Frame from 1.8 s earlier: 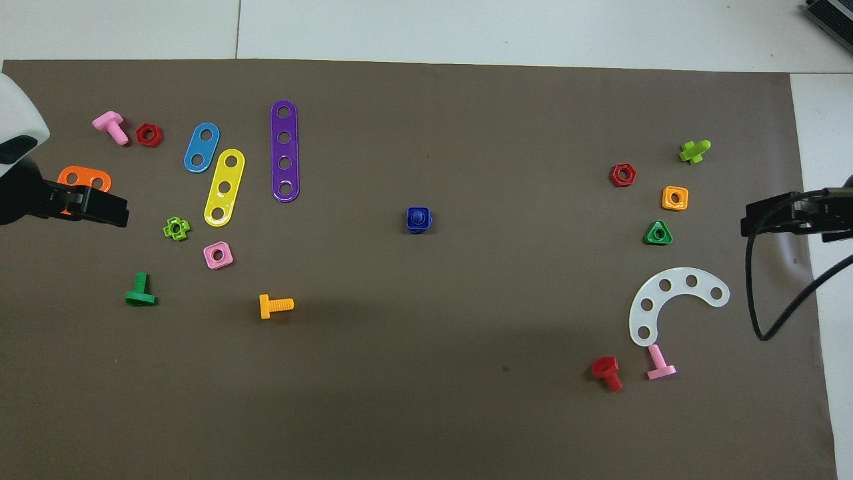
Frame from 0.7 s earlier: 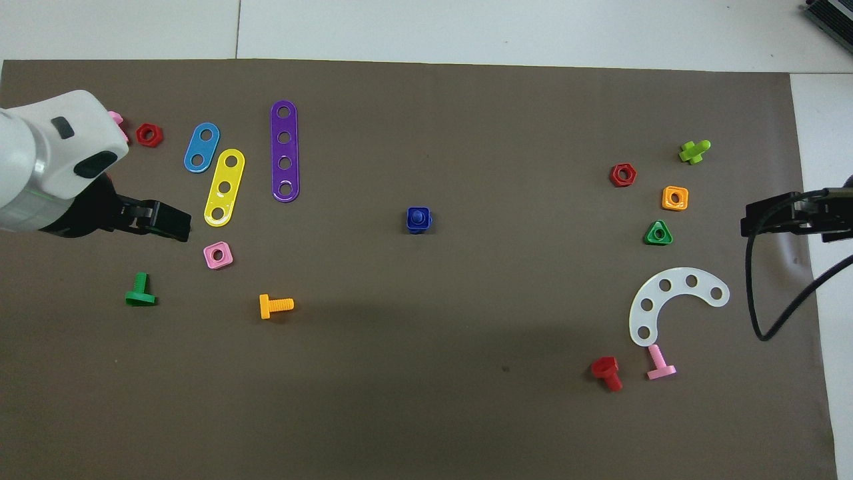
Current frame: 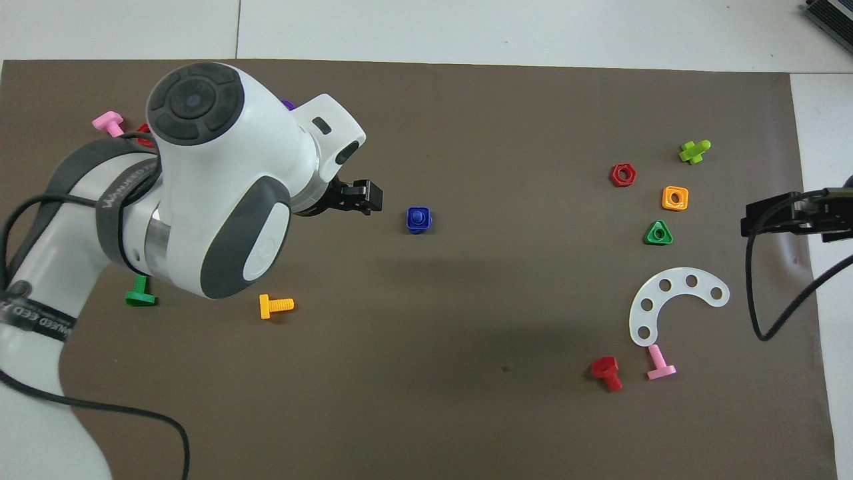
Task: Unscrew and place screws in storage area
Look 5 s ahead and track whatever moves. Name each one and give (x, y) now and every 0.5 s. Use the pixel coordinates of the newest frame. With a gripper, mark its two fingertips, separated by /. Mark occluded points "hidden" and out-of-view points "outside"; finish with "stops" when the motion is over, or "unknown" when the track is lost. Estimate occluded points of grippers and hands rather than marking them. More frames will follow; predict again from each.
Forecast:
blue square nut: (418, 219) (418, 219) (418, 219) (418, 219) (418, 219) (418, 219) (418, 219) (418, 216) (408, 211) (371, 199) (286, 186)
robot's left gripper: (365, 205)/(307, 203) (432, 194)/(381, 195) (437, 196)/(391, 198) (439, 207)/(398, 208) (434, 211)/(399, 213) (432, 214)/(402, 216) (428, 215)/(406, 216) (429, 215)/(406, 216) (427, 212)/(403, 213) (385, 190)/(361, 194) (296, 182)/(271, 184)

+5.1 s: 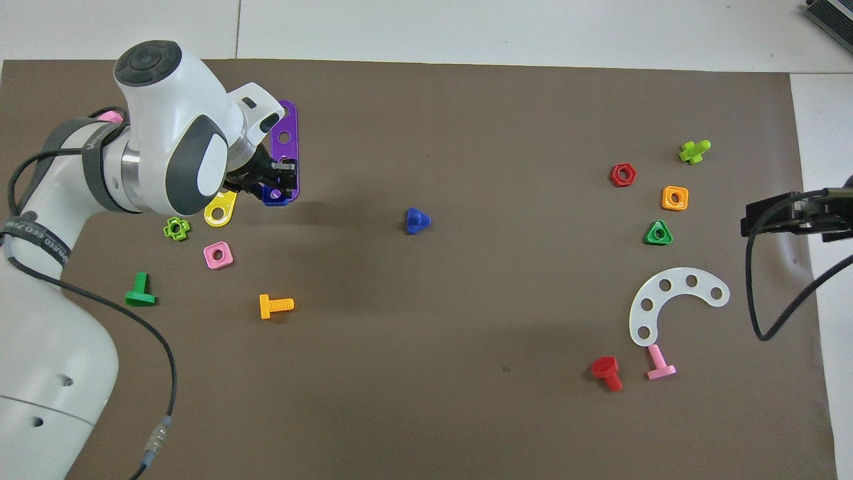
blue square nut: (277, 193) (275, 229) stops
robot's left gripper: (287, 190)/(263, 192) (285, 227)/(262, 228) (291, 217)/(251, 219) (220, 184)/(171, 190) (160, 183)/(101, 185) (127, 186)/(59, 188) (114, 169)/(41, 170) (119, 172)/(48, 173) (115, 182)/(45, 184) stops
robot's right gripper: (825, 231)/(748, 227) (825, 231)/(748, 227) (825, 231)/(748, 227) (825, 231)/(748, 227) (825, 231)/(748, 227) (825, 227)/(747, 222) (677, 200)/(609, 199) (472, 205)/(419, 201) (444, 211)/(400, 210) (437, 215)/(405, 215) (433, 216)/(410, 217)

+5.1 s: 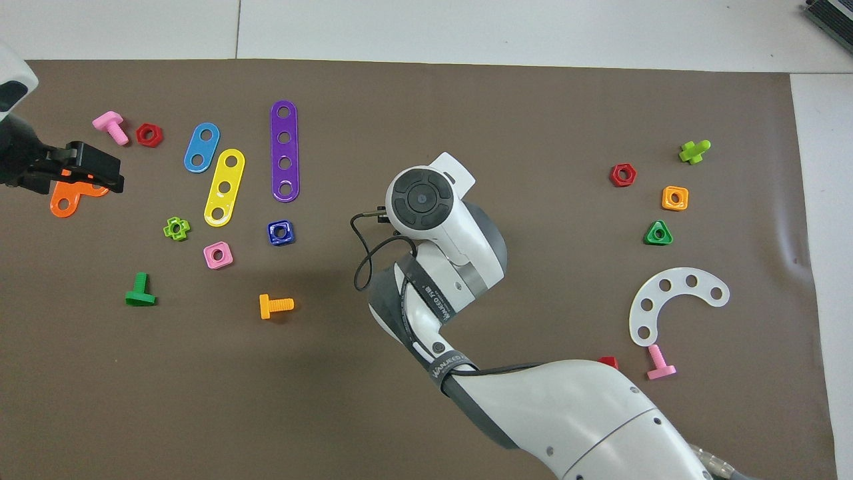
blue triangle-head screw: hidden hidden hidden (580, 184) (613, 204) (618, 219) (613, 225) stops
robot's right gripper: (432, 217)/(411, 217) (430, 219)/(414, 220) (428, 208)/(419, 208) (565, 168)/(554, 168) (629, 201)/(619, 201) (629, 216)/(619, 217) (646, 210)/(613, 212) (731, 174)/(672, 173) (827, 220)/(752, 212) (838, 235)/(760, 230) (841, 238)/(763, 237)

